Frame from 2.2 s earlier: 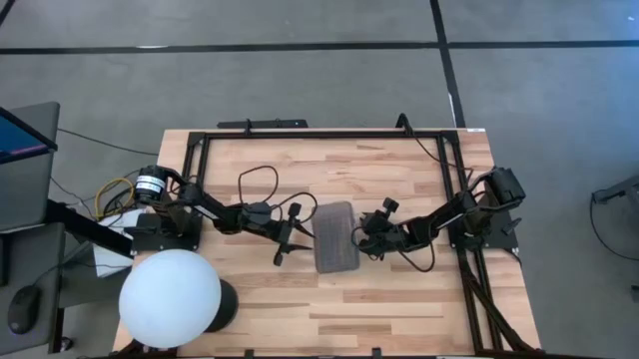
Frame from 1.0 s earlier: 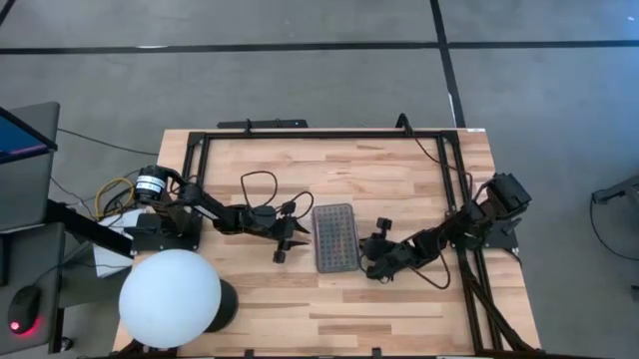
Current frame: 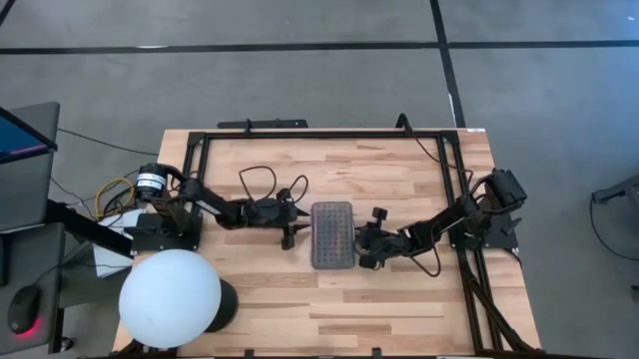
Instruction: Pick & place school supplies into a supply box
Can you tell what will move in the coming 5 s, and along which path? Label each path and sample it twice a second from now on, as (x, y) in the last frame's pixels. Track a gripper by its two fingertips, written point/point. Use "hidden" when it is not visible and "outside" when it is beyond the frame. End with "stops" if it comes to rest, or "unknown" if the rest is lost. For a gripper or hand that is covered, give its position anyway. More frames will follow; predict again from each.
robot's left gripper: (311, 216)/(312, 225) (310, 213)/(311, 221) (309, 210)/(311, 218) (309, 210)/(311, 218) (309, 209)/(310, 217) (309, 208)/(310, 217) (308, 208)/(310, 216) (308, 214)/(309, 223) (311, 221)/(311, 231) (324, 223)/(324, 232) (336, 224)/(336, 234)
robot's right gripper: (352, 233)/(353, 229) (351, 225)/(352, 221) stops

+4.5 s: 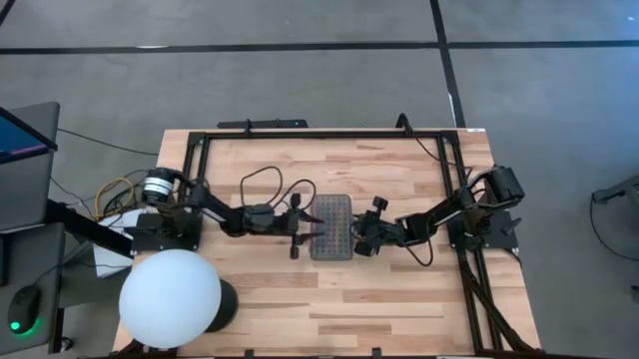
robot's left gripper: (324, 223)/(324, 232) (336, 224)/(336, 234) (334, 223)/(334, 232) (332, 224)/(332, 233) (332, 225)/(333, 234) (334, 225)/(334, 235) (335, 226)/(335, 235) (335, 225)/(335, 234) (335, 223)/(335, 233) (336, 222)/(336, 232) (329, 206)/(331, 216)

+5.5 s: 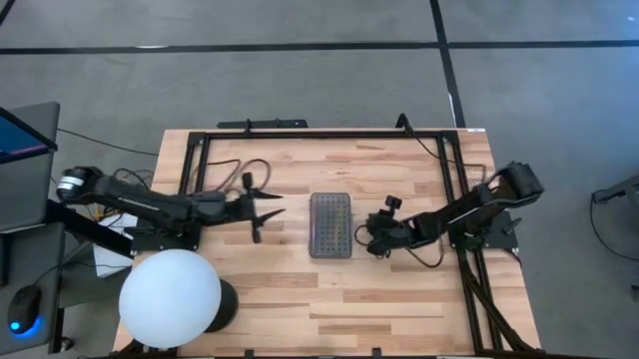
robot's left gripper: (286, 198)/(287, 208) (259, 188)/(262, 197) (261, 183)/(263, 192) (261, 184)/(263, 193) (252, 185)/(253, 195) (247, 189)/(248, 198) (247, 196)/(248, 206) stops
robot's right gripper: (366, 220)/(367, 216) (348, 225)/(349, 220) (359, 206)/(359, 201) (374, 202)/(375, 197) (383, 207)/(383, 202) (397, 209)/(398, 204) (402, 212)/(402, 207) (398, 208)/(398, 203) (398, 202)/(398, 197) stops

